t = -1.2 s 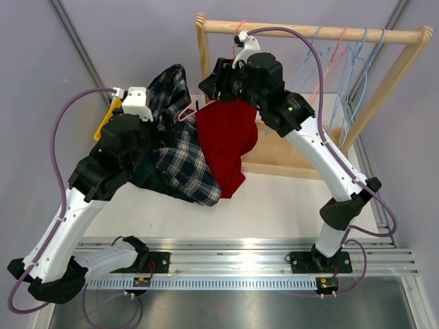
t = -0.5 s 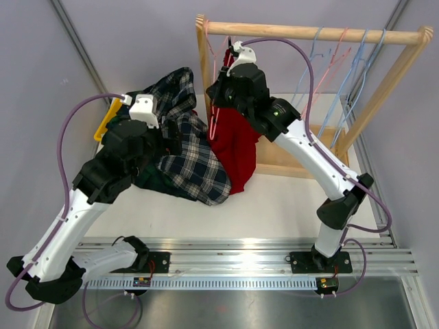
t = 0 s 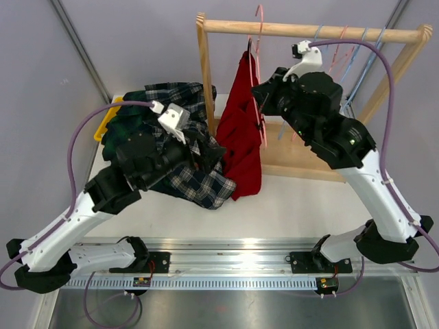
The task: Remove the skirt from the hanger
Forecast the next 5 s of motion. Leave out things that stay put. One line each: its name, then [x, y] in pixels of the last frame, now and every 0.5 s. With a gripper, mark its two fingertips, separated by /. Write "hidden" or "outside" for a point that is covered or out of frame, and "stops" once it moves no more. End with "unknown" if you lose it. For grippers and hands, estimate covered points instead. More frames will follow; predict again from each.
red skirt: [240, 134] [269, 152] [261, 137] [274, 168] [274, 171] [257, 154] [261, 151] [219, 162] [215, 147] [231, 143] [211, 128]
pink wire hanger: [259, 82] [270, 86] [284, 86] [278, 88] [276, 84] [278, 77] [289, 69] [253, 74] [261, 83] [308, 124] [330, 131]
robot's left gripper: [202, 135]/[226, 149] [264, 160]/[284, 179] [279, 147]/[279, 148] [292, 170]/[293, 170] [288, 169]/[288, 170] [278, 162]/[279, 162] [279, 157]/[279, 157] [213, 180]/[213, 180] [208, 157]/[208, 157] [223, 111]/[223, 111] [162, 87]/[162, 87]
robot's right gripper: [254, 88]/[254, 88] [266, 91]/[266, 91] [281, 91]/[281, 91] [278, 94]/[278, 94] [279, 82]/[279, 82] [280, 74]/[280, 74] [290, 68]/[290, 68] [259, 71]/[259, 71] [263, 79]/[263, 79] [309, 128]/[309, 128] [343, 124]/[343, 124]

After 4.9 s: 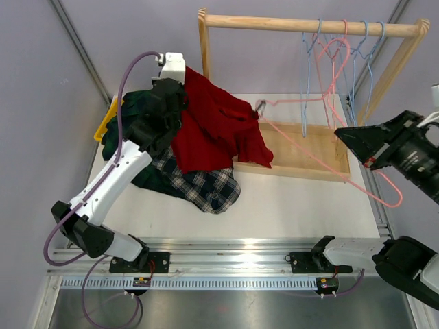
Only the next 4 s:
red skirt: [215, 125] [180, 144] [162, 129] [171, 139] [167, 138] [165, 138] stops
pink wire hanger: [331, 130] [326, 134] [308, 124] [283, 77] [285, 69] [289, 75] [279, 69] [287, 75] [278, 71]
robot's left gripper: [169, 86]/[169, 86] [124, 98]/[124, 98] [109, 61]/[110, 61] [121, 94]/[148, 93] [116, 105]/[147, 100] [129, 118]/[159, 115] [127, 158]/[155, 158] [131, 179]/[157, 178] [130, 178]/[156, 177]
robot's right gripper: [337, 128]/[337, 128] [334, 131]/[334, 131] [309, 123]/[309, 123] [282, 76]/[282, 76] [287, 61]/[287, 61] [279, 80]/[311, 84] [335, 139]/[366, 141] [356, 171]/[382, 176] [346, 171]/[373, 175]

